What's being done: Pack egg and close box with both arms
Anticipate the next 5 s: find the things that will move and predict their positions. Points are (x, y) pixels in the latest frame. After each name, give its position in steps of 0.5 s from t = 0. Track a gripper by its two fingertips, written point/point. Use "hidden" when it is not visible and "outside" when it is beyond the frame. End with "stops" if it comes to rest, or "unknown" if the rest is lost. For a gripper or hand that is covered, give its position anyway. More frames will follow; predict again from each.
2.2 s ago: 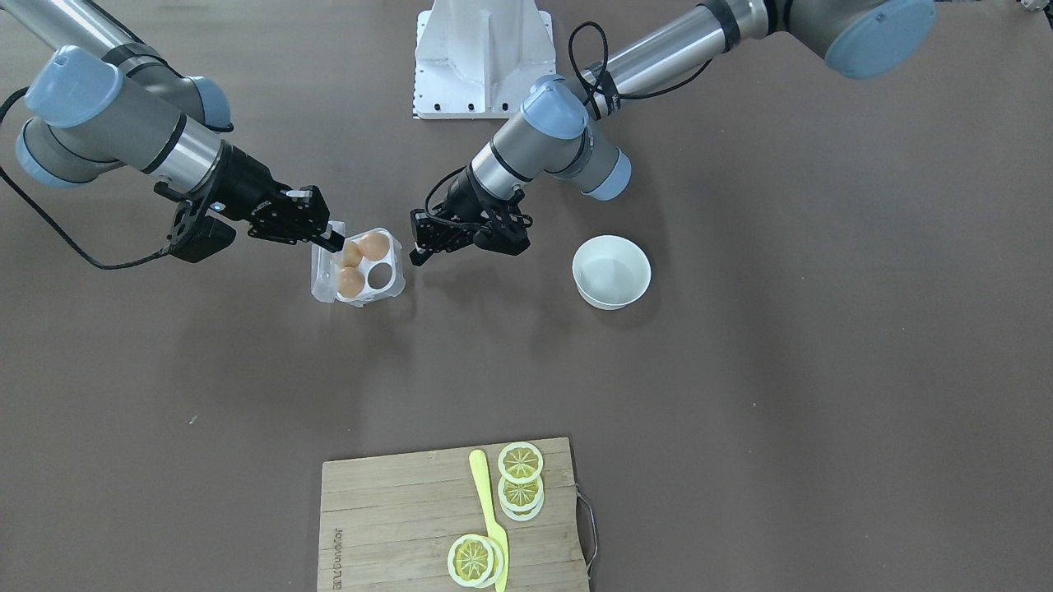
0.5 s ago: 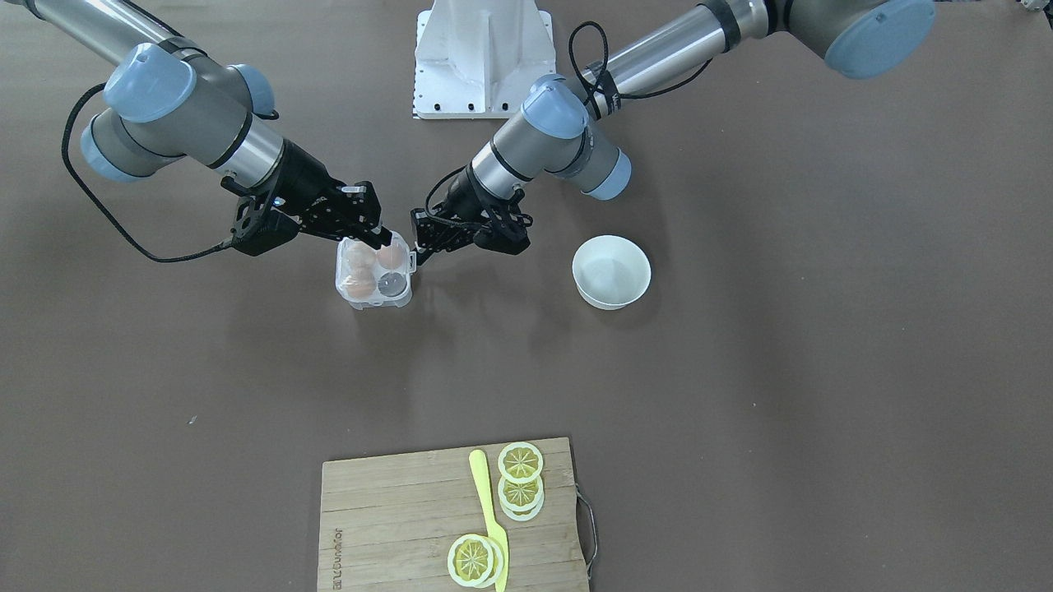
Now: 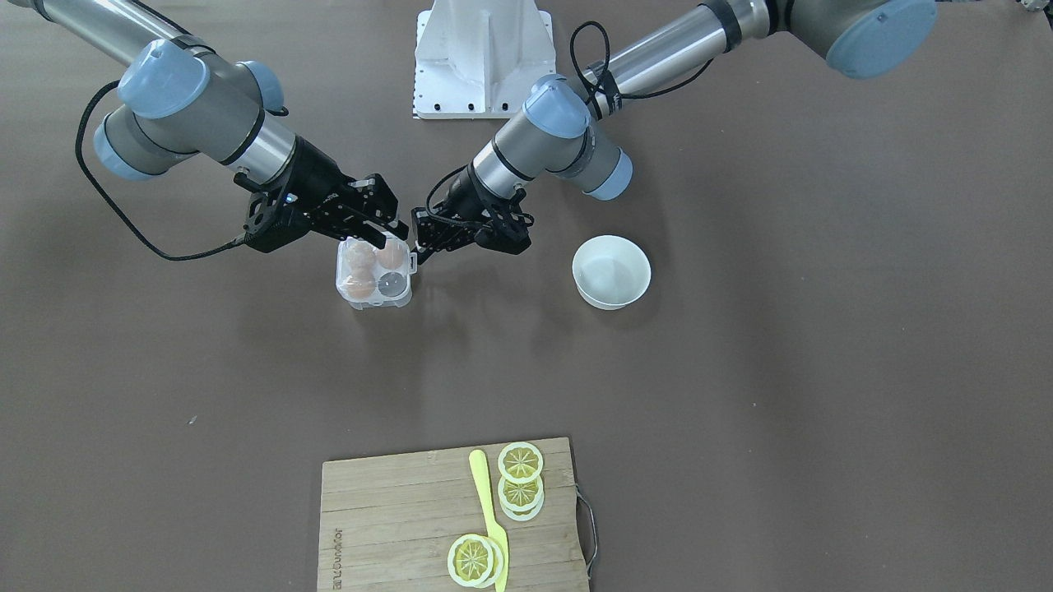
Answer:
robot's left gripper: (409, 269)/(408, 269) (447, 270)/(435, 266) (513, 267)/(463, 254) (591, 211)/(527, 197) (818, 247)/(742, 230) outside/(980, 260) outside outside outside outside outside
robot's right gripper: (402, 238)/(388, 243) (410, 215)/(366, 234) (359, 226)/(309, 237) (179, 267)/(121, 273) outside outside outside outside outside outside outside

